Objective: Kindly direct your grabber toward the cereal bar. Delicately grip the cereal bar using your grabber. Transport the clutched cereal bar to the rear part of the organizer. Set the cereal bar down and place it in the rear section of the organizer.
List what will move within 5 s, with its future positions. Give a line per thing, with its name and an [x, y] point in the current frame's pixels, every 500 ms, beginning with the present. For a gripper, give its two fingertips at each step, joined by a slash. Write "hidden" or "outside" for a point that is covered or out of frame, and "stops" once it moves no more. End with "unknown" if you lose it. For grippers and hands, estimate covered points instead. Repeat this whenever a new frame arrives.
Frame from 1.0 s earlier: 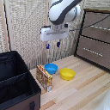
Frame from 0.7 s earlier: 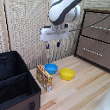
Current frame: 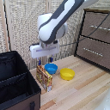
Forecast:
yellow and red cereal bar box: [44, 78] [44, 78] [45, 78] [45, 69] [44, 59] [44, 51] [41, 45] [39, 39] [34, 41] [29, 43] [20, 47]
gripper: [51, 61]/[41, 63] [52, 74]/[42, 77] [48, 76]/[43, 77] [47, 71]/[45, 72] [48, 56]/[45, 57] [45, 47]/[42, 47] [44, 38]/[41, 38] [41, 37]/[38, 36] [39, 36]/[36, 35] [32, 38]/[29, 37] [22, 43]/[19, 42]

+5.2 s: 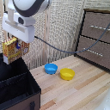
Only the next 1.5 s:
yellow and red cereal bar box: [16, 49] [6, 53] [2, 56] [3, 61]
gripper: [17, 45]/[14, 44] [5, 49]/[2, 47] outside unknown

